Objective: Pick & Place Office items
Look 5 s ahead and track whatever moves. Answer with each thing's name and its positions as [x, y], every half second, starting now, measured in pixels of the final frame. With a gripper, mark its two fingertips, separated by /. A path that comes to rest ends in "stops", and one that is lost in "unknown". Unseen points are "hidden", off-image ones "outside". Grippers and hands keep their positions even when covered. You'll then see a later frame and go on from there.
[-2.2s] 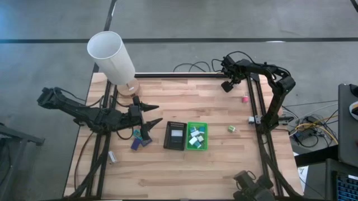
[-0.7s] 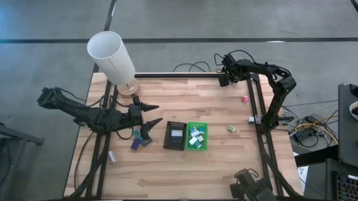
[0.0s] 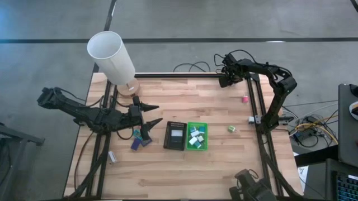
small purple and white eraser: hidden hidden hidden [214, 110] [214, 118] [213, 124] [210, 130] [205, 134] stops
robot's right gripper: [229, 84]/[233, 83] [231, 90]/[235, 88] [225, 98]/[228, 97] [211, 114]/[213, 111] [213, 121]/[213, 118] [214, 128]/[213, 124] [210, 133]/[210, 129] [205, 139]/[204, 135] [200, 139]/[200, 134] [203, 136]/[203, 131] [202, 137]/[202, 127]

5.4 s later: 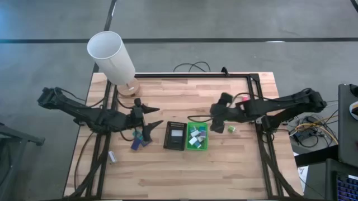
dark blue staple box: [135, 144] hidden hidden hidden hidden hidden hidden hidden hidden [172, 139] [171, 142]
robot's left gripper: [160, 109]/[164, 121] [152, 129]/[158, 137] [137, 146]/[147, 151] [131, 144]/[140, 149] [131, 144]/[140, 149] [134, 145]/[138, 148] [142, 147]/[146, 150] [157, 140]/[161, 143] [166, 141]/[170, 144] [170, 140]/[173, 143] [168, 139]/[174, 145]
robot's right gripper: [209, 116]/[212, 106] [220, 97]/[226, 88] [222, 91]/[229, 84] stops

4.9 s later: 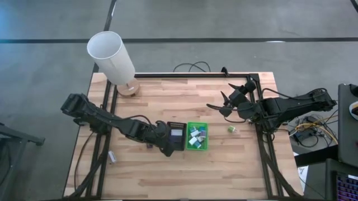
robot's left gripper: [168, 139]/[175, 145] [153, 139]/[160, 144] [147, 143]/[154, 146] [145, 146]/[152, 149] [147, 147]/[154, 150] [145, 146]/[152, 147] [149, 142]/[156, 144] [153, 137]/[161, 137] [154, 138]/[161, 136] [150, 145]/[157, 147] [147, 144]/[156, 149]

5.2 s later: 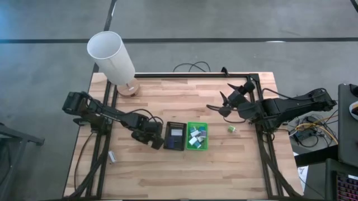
robot's left gripper: [147, 143]/[157, 148] [149, 141]/[158, 147] [148, 139]/[156, 146] [149, 137]/[156, 144] [149, 131]/[157, 139] [147, 129]/[155, 137] [157, 129]/[164, 137] [151, 127]/[159, 135] [151, 127]/[159, 135] [152, 131]/[160, 139] [152, 131]/[160, 139]

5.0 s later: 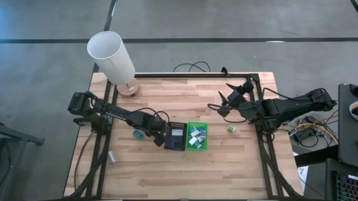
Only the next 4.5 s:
robot's left gripper: [152, 131]/[160, 139] [152, 131]/[160, 139] [152, 130]/[159, 138] [152, 131]/[159, 137] [149, 129]/[155, 136] [162, 127]/[168, 134] [169, 129]/[176, 135] [171, 133]/[178, 139] [171, 137]/[177, 143] [171, 137]/[178, 144]

